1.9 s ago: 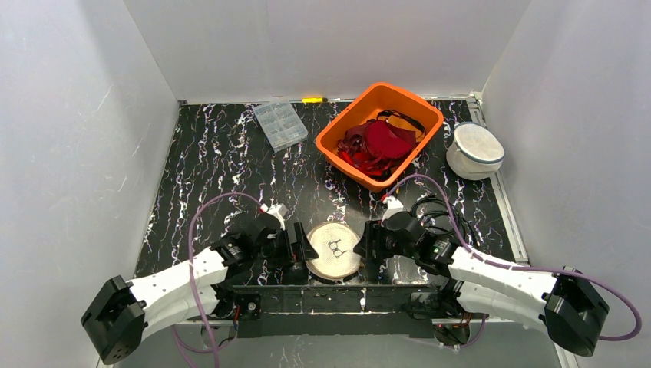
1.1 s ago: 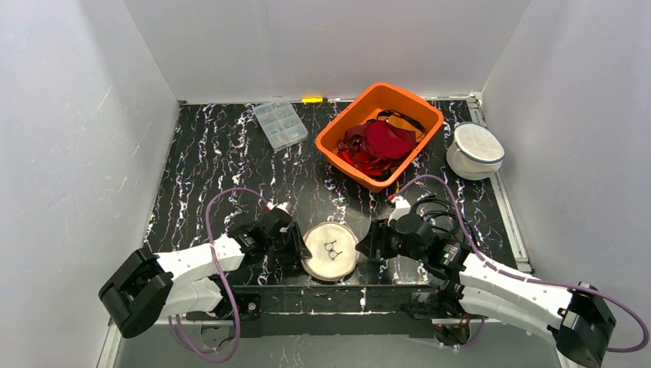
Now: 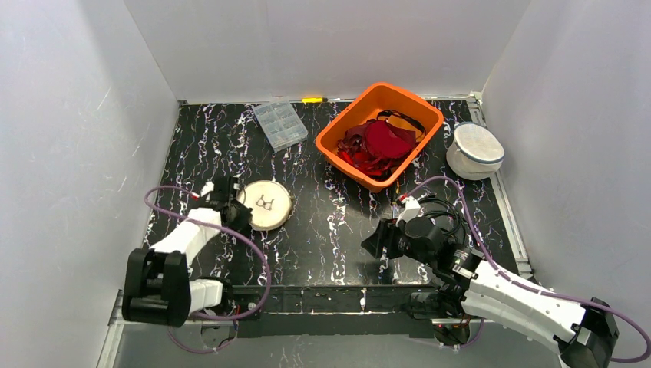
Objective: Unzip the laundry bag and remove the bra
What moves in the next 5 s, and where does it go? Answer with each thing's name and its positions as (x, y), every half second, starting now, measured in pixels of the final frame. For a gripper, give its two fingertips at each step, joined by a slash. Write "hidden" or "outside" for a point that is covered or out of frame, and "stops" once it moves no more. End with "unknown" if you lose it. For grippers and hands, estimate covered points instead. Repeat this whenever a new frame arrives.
flat beige round laundry bag: (265, 205) (246, 170) (238, 156) stops
white cylindrical mesh laundry bag: (475, 151) (475, 151) (475, 151) (475, 151) (475, 151) (475, 151) (473, 151) (467, 125) (406, 129) (352, 193) (340, 233)
robot's left gripper: (248, 220)/(248, 219) (230, 179)/(231, 178) (223, 191)/(234, 166) (260, 194)/(281, 177) (264, 228)/(285, 214) (264, 236)/(285, 221) (263, 237)/(284, 223) (254, 228)/(275, 215) (240, 225)/(262, 211) (267, 237)/(284, 231) (287, 244)/(297, 236)
robot's right gripper: (362, 243)/(377, 240) (366, 248)/(381, 245) (364, 227)/(389, 221) (392, 157)/(424, 160) (467, 151)/(487, 173) (475, 147)/(482, 172) (474, 155)/(474, 159) (468, 121)/(468, 121) (420, 107)/(420, 107) (358, 193)/(358, 193) (355, 231)/(355, 231)

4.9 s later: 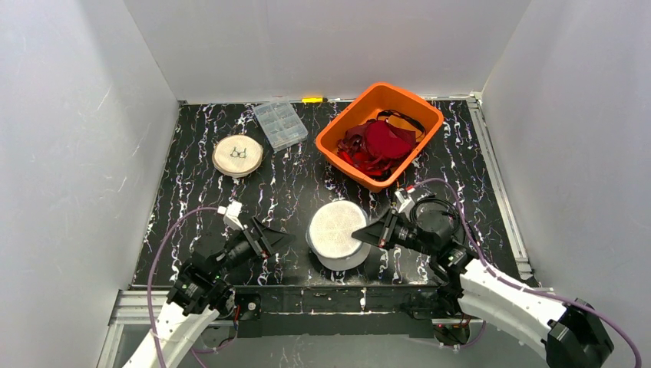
white cylindrical mesh laundry bag: (339, 235) (348, 223) (347, 223) (347, 223) (342, 224) (318, 224) (295, 225) stops
robot's left gripper: (285, 243)/(296, 236) (296, 244)/(305, 234) (313, 245)/(324, 237) (322, 233)/(331, 228) (326, 228)/(327, 227) (291, 215)/(293, 214) (284, 221)/(285, 219) (288, 217)/(289, 215) stops
robot's right gripper: (353, 233)/(353, 233) (360, 224)/(360, 224) (359, 224)/(359, 224) (359, 226)/(359, 226) (353, 221)/(363, 227) (364, 210)/(385, 209) (339, 225)/(347, 221) (320, 240)/(325, 235) (313, 238)/(318, 232) stops

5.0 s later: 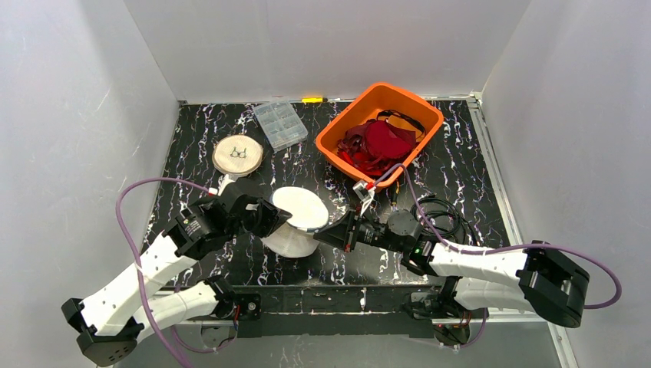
white cylindrical mesh laundry bag: (295, 222) (295, 223) (321, 220) (342, 223) (336, 227) (328, 228) (319, 233) (321, 232) (331, 227) (349, 226) (342, 226)
robot's left gripper: (289, 215)/(290, 213) (289, 215)/(290, 214) (315, 218)/(316, 217) (320, 223)/(336, 223) (305, 242)/(322, 234) (306, 259)/(323, 248) (308, 248)/(310, 245) (304, 243)/(305, 242) (314, 227)/(316, 227) (319, 221)/(335, 219) (295, 245)/(310, 237)
robot's right gripper: (314, 234)/(314, 234) (322, 230)/(322, 230) (351, 236)/(351, 236) (356, 252)/(356, 252) (347, 258)/(347, 258) (324, 260)/(324, 260) (317, 261)/(317, 261) (333, 253)/(333, 253) (350, 252)/(350, 252) (344, 260)/(344, 260) (324, 256)/(324, 256)

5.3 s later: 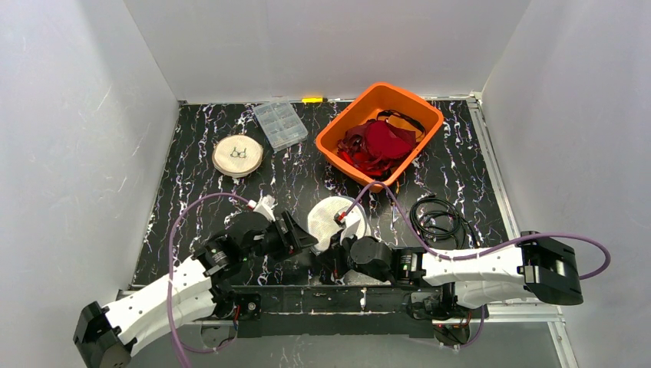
white cylindrical mesh laundry bag: (338, 227) (332, 227) (338, 226) (348, 225) (344, 226) (338, 228) (334, 231) (333, 232) (338, 230) (330, 231) (324, 231)
robot's left gripper: (302, 249)/(316, 240) (308, 241)/(310, 240) (312, 233)/(313, 232) (323, 222)/(326, 222) (298, 237)/(314, 228) (305, 246)/(317, 239) (312, 239)/(314, 238) (312, 235)/(313, 234) (306, 233)/(322, 227) (289, 252)/(304, 241) (297, 253)/(310, 244)
robot's right gripper: (317, 256)/(317, 256) (318, 256)/(318, 256) (341, 247)/(341, 247) (346, 253)/(346, 253) (334, 256)/(334, 256) (317, 256)/(317, 256) (319, 254)/(319, 254) (346, 249)/(346, 249) (350, 255)/(350, 255) (331, 259)/(331, 259) (312, 259)/(312, 259)

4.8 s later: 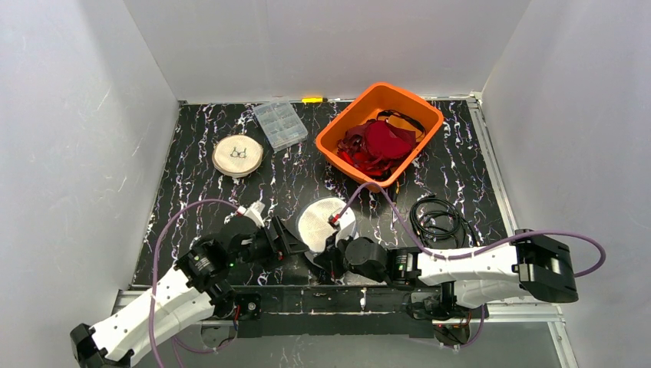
white cylindrical mesh laundry bag: (327, 231) (321, 232) (319, 234) (319, 233) (317, 234) (313, 236) (308, 237) (312, 237) (309, 238) (303, 239) (304, 241)
robot's left gripper: (293, 258)/(308, 247) (303, 246)/(308, 243) (300, 236)/(302, 235) (290, 239)/(306, 230) (293, 256)/(310, 246) (292, 249)/(302, 242) (298, 236)/(299, 235) (293, 238)/(302, 232) (300, 253)/(318, 243) (288, 252)/(307, 241) (288, 244)/(296, 240)
robot's right gripper: (315, 258)/(315, 258) (313, 258)/(313, 258) (327, 254)/(327, 254) (335, 251)/(335, 251) (316, 261)/(316, 261) (301, 259)/(301, 259) (317, 252)/(317, 252) (332, 248)/(332, 248) (322, 256)/(322, 256) (305, 251)/(305, 251) (305, 252)/(305, 252)

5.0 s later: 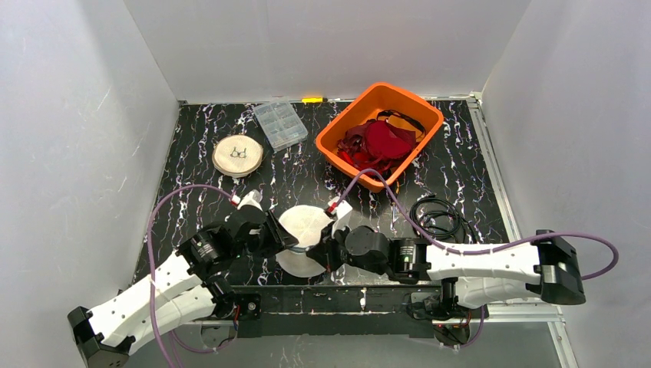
white cylindrical mesh laundry bag: (304, 241) (311, 239) (311, 237) (315, 228) (315, 224) (316, 226) (320, 228) (322, 228) (322, 228) (321, 230) (318, 235)
robot's left gripper: (291, 243)/(296, 240) (296, 238)/(298, 237) (296, 240)/(298, 239) (302, 229)/(303, 228) (302, 228)/(303, 227) (290, 237)/(302, 228) (273, 244)/(295, 235) (274, 243)/(297, 236) (274, 242)/(297, 234) (260, 244)/(283, 235) (247, 242)/(268, 232)
robot's right gripper: (307, 252)/(307, 252) (327, 251)/(327, 251) (322, 249)/(342, 242) (325, 242)/(340, 249) (318, 234)/(327, 243) (319, 233)/(322, 235) (352, 229)/(361, 228) (348, 238)/(366, 240) (339, 231)/(349, 234) (331, 229)/(331, 229) (335, 233)/(335, 233)

